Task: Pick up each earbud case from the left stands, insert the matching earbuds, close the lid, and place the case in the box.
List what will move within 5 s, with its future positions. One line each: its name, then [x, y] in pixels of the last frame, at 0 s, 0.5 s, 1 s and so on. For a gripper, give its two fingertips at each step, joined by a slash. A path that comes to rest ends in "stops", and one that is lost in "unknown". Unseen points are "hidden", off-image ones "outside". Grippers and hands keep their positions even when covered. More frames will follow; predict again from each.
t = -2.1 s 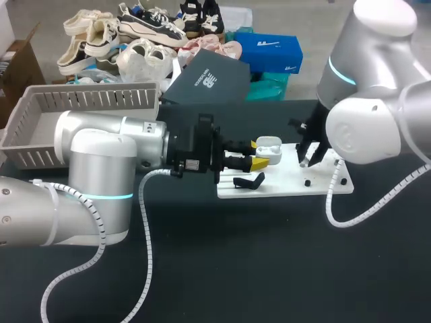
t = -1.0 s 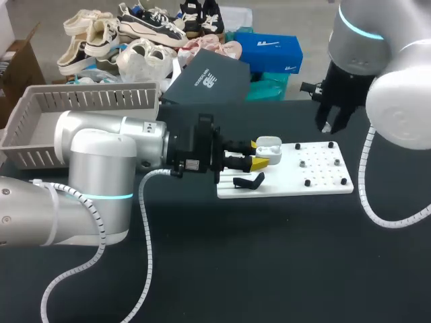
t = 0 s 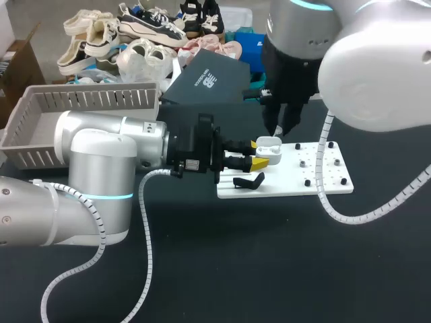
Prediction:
white earbud: [277, 131] [272, 136] [266, 139] [265, 141] [265, 142] [265, 143] [265, 144] [264, 146] stops
robot's right gripper: [276, 132]/[283, 132] [271, 138]/[278, 137] [263, 138]/[270, 138] [263, 144]/[270, 143] [262, 145]/[269, 145] [262, 145]/[269, 144] [262, 147]/[269, 147] [254, 149]/[273, 147] [256, 144]/[277, 142] [263, 142]/[308, 141] [275, 147]/[321, 148]

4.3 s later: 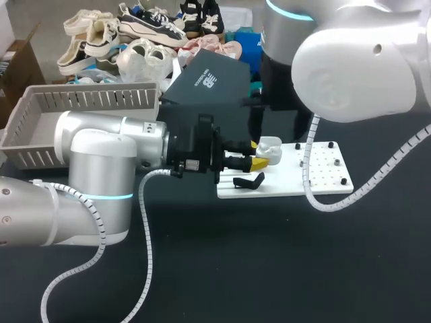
white earbud case: [269, 151] [269, 151] [269, 151] [269, 151] [269, 151] [269, 151] [268, 151] [266, 152] [248, 147] [198, 139] [150, 129]
robot's left gripper: [266, 153]/[267, 162] [266, 153]/[267, 162] [266, 153]/[267, 162] [266, 153]/[267, 162] [266, 153]/[267, 162] [266, 153]/[267, 162] [266, 153]/[267, 162] [266, 153]/[267, 162] [246, 144]/[248, 152] [196, 141]/[199, 148] [141, 130]/[146, 135]
robot's right gripper: [261, 142]/[293, 140] [272, 145]/[318, 146] [275, 152]/[321, 154] [271, 149]/[316, 150] [275, 130]/[320, 136] [272, 134]/[314, 140] [276, 139]/[320, 144] [282, 131]/[326, 139] [301, 137]/[345, 141] [305, 139]/[349, 144] [305, 138]/[349, 144]

